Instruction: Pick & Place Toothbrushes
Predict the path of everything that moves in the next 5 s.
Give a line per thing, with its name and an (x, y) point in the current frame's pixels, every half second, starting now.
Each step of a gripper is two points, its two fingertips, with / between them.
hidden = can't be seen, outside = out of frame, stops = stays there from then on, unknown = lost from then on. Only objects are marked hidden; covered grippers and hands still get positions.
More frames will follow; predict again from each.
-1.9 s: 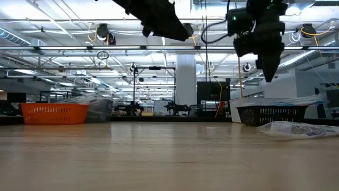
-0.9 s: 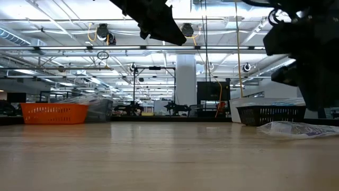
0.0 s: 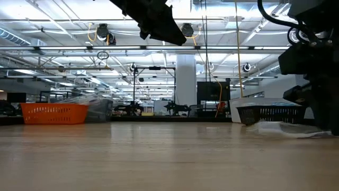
purple toothbrush in clear wrapper: (293, 130) (278, 121) (237, 67) (223, 31) (222, 23) (220, 23) (218, 22) (216, 27) (214, 32) (178, 43) (125, 56)
robot's left gripper: (183, 43)/(185, 41) (183, 42)/(186, 40) (187, 35)/(191, 32) (195, 16)/(199, 12) (200, 3)/outside (206, 11)/(210, 6) (205, 12)/(209, 7) (209, 3)/outside (209, 5)/(209, 5) (189, 23)/(189, 23) (136, 48)/(136, 48)
robot's right gripper: outside/(329, 137) (303, 118)/(303, 118) (249, 68)/(249, 68) (231, 26)/(231, 26) (227, 23)/(227, 23) (224, 21)/(224, 21) (223, 20)/(223, 20) (220, 23)/(220, 23) (220, 24)/(220, 24) (221, 42)/(223, 45) (223, 48)/(225, 50)

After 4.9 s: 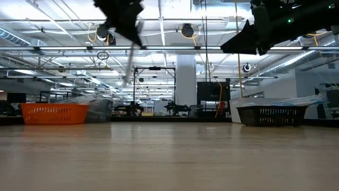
purple toothbrush in clear wrapper: (132, 53) (94, 68) (81, 81) (75, 94) (73, 99) stops
robot's left gripper: (145, 42)/(145, 42) (105, 62)/(105, 62) (83, 78)/(83, 78) (70, 94)/(70, 94) (69, 95)/(73, 99) (78, 83)/(84, 88) (94, 66)/(99, 66) (104, 67)/(104, 64) (97, 76)/(96, 72) (96, 68)/(95, 62) (92, 59)/(94, 53)
robot's right gripper: (222, 48)/(225, 50) (223, 49)/(225, 51) (223, 50)/(225, 51) (223, 50)/(225, 51) (223, 50)/(225, 52) (223, 50)/(225, 52) (231, 49)/(232, 50) (253, 37)/(252, 41) (253, 52)/(253, 55) (258, 42)/(258, 45) (267, 22)/(266, 27)

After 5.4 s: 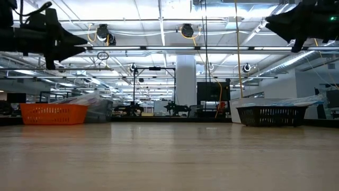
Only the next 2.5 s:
robot's right gripper: (265, 26)/(265, 30) (260, 65)/(260, 66) (259, 61)/(259, 62) stops

